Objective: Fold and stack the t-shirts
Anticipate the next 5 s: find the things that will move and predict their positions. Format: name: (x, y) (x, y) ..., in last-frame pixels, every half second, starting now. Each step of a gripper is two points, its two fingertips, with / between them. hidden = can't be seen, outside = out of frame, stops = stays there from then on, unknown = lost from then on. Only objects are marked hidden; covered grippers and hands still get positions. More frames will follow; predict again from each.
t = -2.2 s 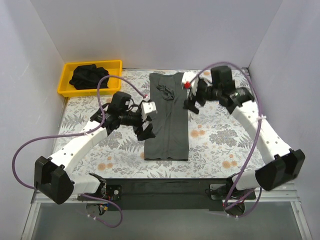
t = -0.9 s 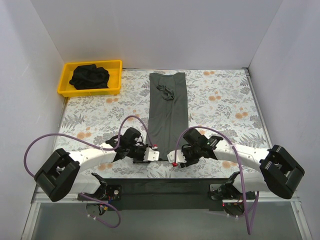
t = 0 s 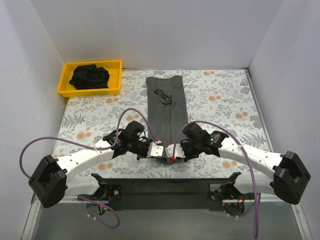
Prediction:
dark grey t-shirt: (167, 119) (166, 110) (166, 106) (166, 104) (166, 104) (166, 104) (166, 104) (165, 100) (165, 121) (164, 131) (162, 130)
robot's left gripper: (156, 156)/(156, 157) (156, 125)/(156, 126) (153, 108)/(153, 109) (151, 102)/(152, 106) (149, 106)/(151, 113) (152, 125)/(153, 132) (152, 128)/(153, 129) (154, 119)/(154, 121) (150, 135)/(150, 137) (146, 117)/(146, 119) (147, 114)/(147, 115)
robot's right gripper: (183, 154)/(183, 154) (180, 123)/(180, 123) (178, 103)/(178, 103) (179, 104)/(178, 100) (182, 112)/(181, 107) (183, 132)/(182, 128) (183, 129)/(183, 129) (185, 118)/(185, 118) (185, 136)/(185, 136) (180, 116)/(180, 116) (177, 116)/(177, 116)

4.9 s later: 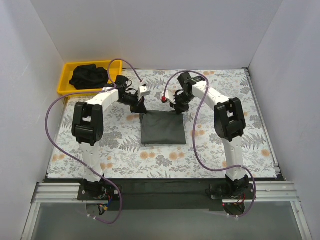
dark grey t-shirt: (162, 128) (162, 145) (162, 152) (162, 152) (162, 152) (162, 152) (161, 152) stops
robot's left gripper: (147, 112)/(147, 113) (145, 132)/(145, 133) (145, 128)/(146, 138) (157, 131)/(158, 139) (159, 137)/(160, 141) (159, 137)/(159, 138) (158, 133)/(158, 134) (158, 130)/(158, 131) (155, 127)/(157, 133) (144, 124)/(148, 130) (142, 131)/(146, 136)
robot's right gripper: (177, 114)/(177, 114) (178, 130)/(178, 130) (174, 129)/(174, 127) (163, 125)/(163, 125) (160, 131)/(160, 131) (161, 138)/(161, 138) (161, 140)/(161, 140) (162, 141)/(162, 141) (164, 134)/(165, 133) (175, 124)/(176, 121) (179, 133)/(180, 130)

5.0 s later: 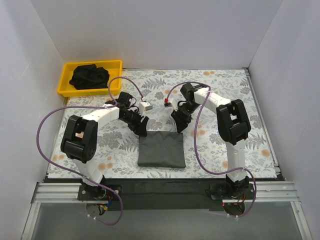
dark grey t-shirt: (161, 149) (161, 149) (160, 147) (160, 146) (160, 136) (160, 130) (159, 130) (159, 131) (158, 131) (158, 131) (131, 129)
robot's left gripper: (142, 131)/(147, 135) (142, 132)/(143, 133) (139, 129)/(140, 131) (145, 131)/(147, 133) (146, 144)/(149, 143) (151, 133)/(154, 131) (152, 149)/(155, 146) (142, 142)/(146, 140) (152, 123)/(164, 129) (151, 131)/(164, 139) (121, 129)/(134, 136)
robot's right gripper: (178, 132)/(179, 129) (180, 133)/(180, 133) (180, 129)/(180, 129) (173, 133)/(175, 129) (171, 144)/(175, 143) (164, 133)/(168, 131) (165, 148)/(168, 149) (169, 141)/(171, 141) (190, 116)/(194, 116) (191, 117)/(196, 115) (191, 118)/(198, 116)

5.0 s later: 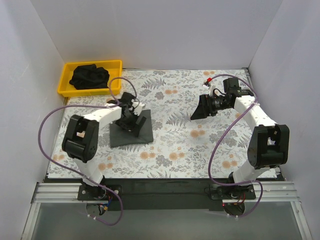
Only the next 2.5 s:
dark grey t-shirt: (131, 128) (92, 136) (82, 138) (77, 137) stops
robot's left gripper: (124, 129)/(138, 136) (84, 139)/(96, 147) (75, 140)/(85, 149) (63, 121)/(75, 128) (111, 81)/(126, 86) (129, 126)/(144, 130)
robot's right gripper: (191, 118)/(198, 116) (191, 118)/(198, 116) (191, 118)/(198, 116) (191, 118)/(198, 115) (195, 117)/(204, 113) (201, 136)/(212, 131)

